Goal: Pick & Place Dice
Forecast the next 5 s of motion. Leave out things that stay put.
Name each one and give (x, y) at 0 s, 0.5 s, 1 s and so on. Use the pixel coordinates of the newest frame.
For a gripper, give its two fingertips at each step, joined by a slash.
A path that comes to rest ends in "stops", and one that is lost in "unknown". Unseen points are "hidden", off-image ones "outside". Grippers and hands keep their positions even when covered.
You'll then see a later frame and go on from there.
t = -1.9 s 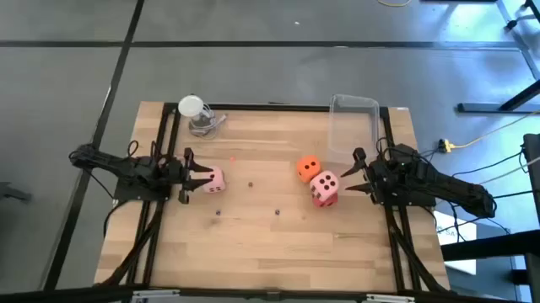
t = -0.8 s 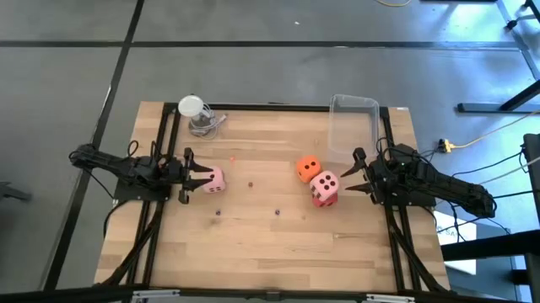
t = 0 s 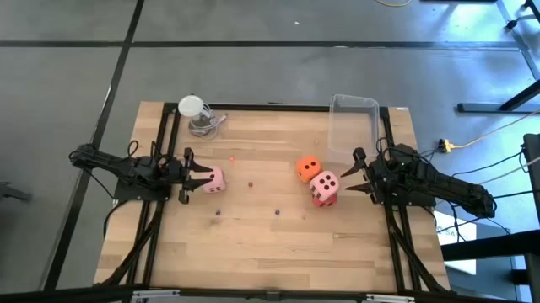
robot's left gripper: (214, 173)/(214, 181) (214, 173)/(214, 181) (214, 173)/(214, 181) (207, 157)/(205, 161) (205, 158)/(201, 161) (216, 170)/(214, 177) (228, 172)/(225, 178) (208, 160)/(204, 167) (211, 159)/(208, 167) (202, 147)/(204, 154) (202, 144)/(204, 150)
robot's right gripper: (345, 189)/(340, 177) (345, 189)/(340, 177) (340, 164)/(340, 153) (360, 162)/(354, 152) (379, 170)/(369, 160) (397, 186)/(385, 177) (392, 186)/(379, 176) (394, 167)/(380, 156) (370, 154)/(360, 145) (341, 162)/(337, 151) (354, 175)/(352, 165)

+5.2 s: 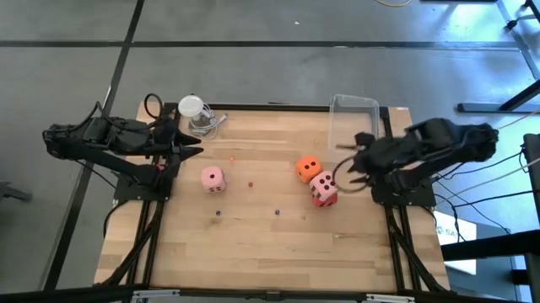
robot's left gripper: (202, 142)/(204, 149) (202, 142)/(204, 149) (201, 139)/(204, 146) (201, 136)/(203, 143) (200, 135)/(203, 142) (200, 135)/(203, 142) (200, 135)/(203, 143) (200, 135)/(203, 143) (200, 133)/(203, 141) (198, 134)/(201, 141) (195, 130)/(198, 137)
robot's right gripper: (350, 183)/(348, 174) (340, 189)/(340, 181) (336, 183)/(336, 173) (334, 200)/(326, 181) (329, 197)/(322, 177) (323, 196)/(320, 178) (323, 195)/(322, 181) (327, 195)/(327, 181) (329, 172)/(332, 164) (362, 134)/(368, 129) (363, 128)/(368, 124)

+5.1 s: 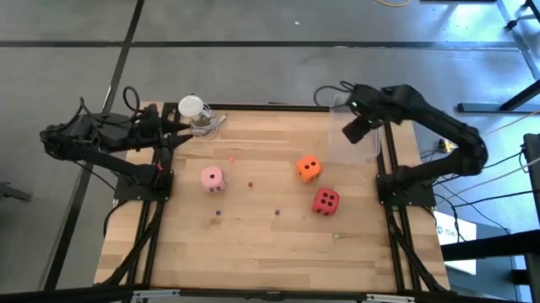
robot's left gripper: (195, 130)/(198, 138) (195, 129)/(198, 137) (195, 129)/(198, 136) (195, 129)/(198, 136) (195, 128)/(198, 136) (195, 128)/(198, 135) (195, 128)/(198, 135) (205, 136)/(207, 144) (208, 138)/(209, 147) stops
robot's right gripper: (359, 126)/(364, 122) (354, 137)/(357, 134) (347, 147)/(350, 144) (348, 147)/(351, 143) (346, 151)/(357, 140) (346, 154)/(353, 146) (350, 198)/(352, 190) (345, 226)/(350, 220) (332, 246)/(338, 241) (328, 240)/(338, 237) (331, 235)/(340, 233)

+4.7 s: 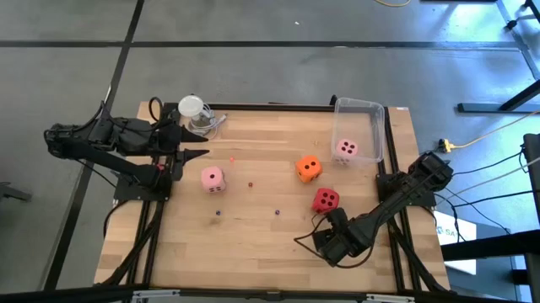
robot's right gripper: (330, 237)/(339, 234) (331, 235)/(340, 233) (331, 238)/(340, 236) (331, 236)/(339, 234) (334, 232)/(337, 231) (333, 246)/(335, 245) (334, 247)/(337, 246) (342, 209)/(345, 208) (359, 156)/(361, 156) (359, 135)/(362, 134) (354, 140)/(356, 140)

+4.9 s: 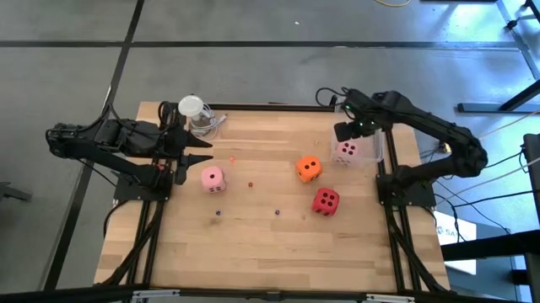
robot's left gripper: (212, 147)/(212, 156) (213, 148)/(214, 158) (217, 147)/(219, 155) (217, 145)/(219, 154) (217, 142)/(219, 151) (217, 142)/(219, 151) (222, 143)/(224, 152) stops
robot's right gripper: (353, 135)/(356, 135) (358, 153)/(361, 152) (357, 152)/(364, 150) (345, 146)/(356, 142) (342, 138)/(351, 135) (355, 136)/(363, 134) (355, 132)/(364, 130) (350, 143)/(357, 140) (348, 143)/(356, 140) (350, 140)/(358, 137) (346, 137)/(352, 134)

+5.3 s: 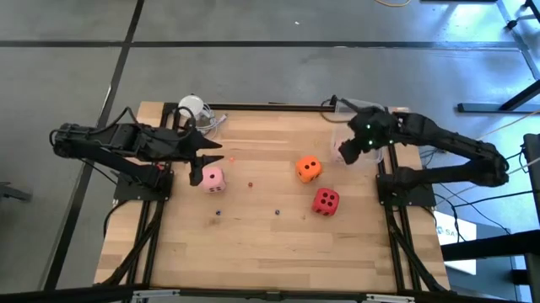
robot's left gripper: (221, 146)/(223, 155) (208, 144)/(212, 156) (208, 159)/(211, 174) (218, 163)/(221, 177) (210, 171)/(214, 185) (212, 172)/(214, 187) (212, 176)/(213, 190) (215, 172)/(216, 187) (214, 175)/(215, 189) (215, 176)/(215, 188) (208, 176)/(208, 187)
robot's right gripper: (339, 151)/(344, 147) (330, 158)/(336, 153) (333, 149)/(338, 143) (335, 150)/(341, 144) (336, 151)/(342, 145) (335, 150)/(341, 145) (335, 151)/(341, 146) (335, 154)/(341, 148) (336, 156)/(342, 149) (337, 159)/(342, 152) (335, 160)/(340, 154)

